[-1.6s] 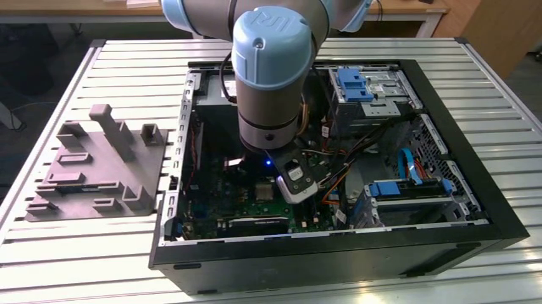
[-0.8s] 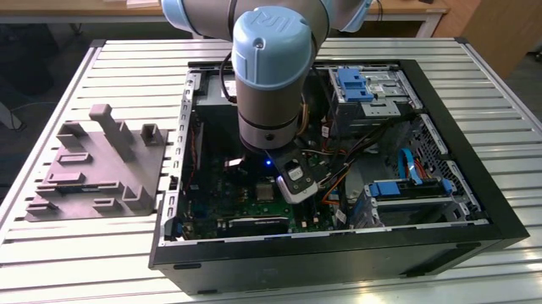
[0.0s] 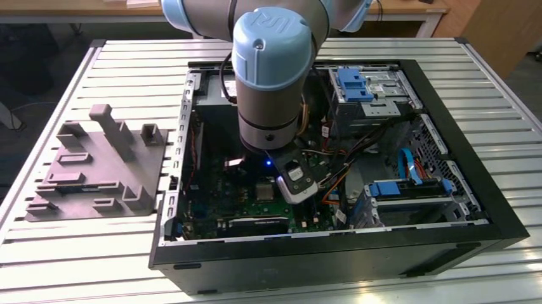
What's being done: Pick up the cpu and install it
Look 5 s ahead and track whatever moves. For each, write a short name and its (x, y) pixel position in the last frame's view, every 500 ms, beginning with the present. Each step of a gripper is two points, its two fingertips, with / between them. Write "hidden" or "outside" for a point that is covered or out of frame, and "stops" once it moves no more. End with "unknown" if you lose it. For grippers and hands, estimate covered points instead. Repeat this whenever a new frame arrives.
gripper: (279, 194)/(258, 195) (280, 193)/(256, 195) (280, 193)/(256, 194) (279, 193)/(258, 194) (279, 193)/(259, 194) (280, 193)/(257, 194) (281, 192)/(257, 193) (279, 190)/(258, 191) (274, 190)/(263, 191) (269, 190)/(268, 190) (269, 190)/(269, 190)

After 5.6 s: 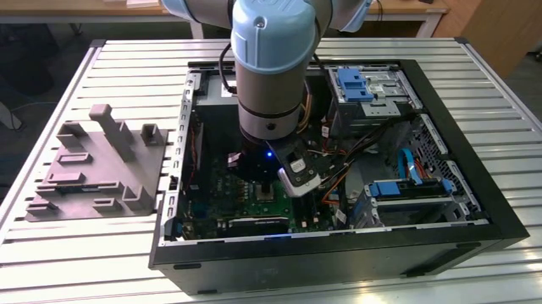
gripper: (269, 190)/(268, 190) (269, 190)/(269, 190) (268, 187)/(268, 187) (268, 180)/(267, 180) (268, 176)/(267, 176) stops

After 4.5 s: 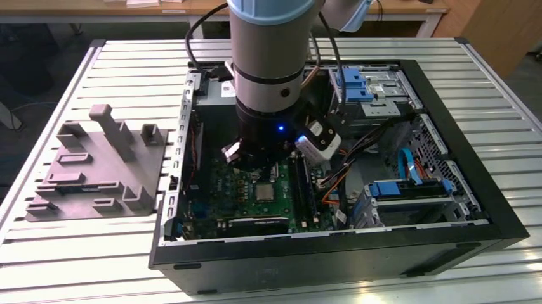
gripper: (267, 177)/(267, 177) (269, 176)/(268, 176) (273, 171)/(273, 171) (277, 168)/(276, 168) (277, 169)/(276, 169) (277, 169)/(276, 170) (276, 170)/(276, 170) (276, 171)/(276, 171) (277, 169)/(276, 169) (277, 163)/(276, 163) (277, 163)/(277, 163)

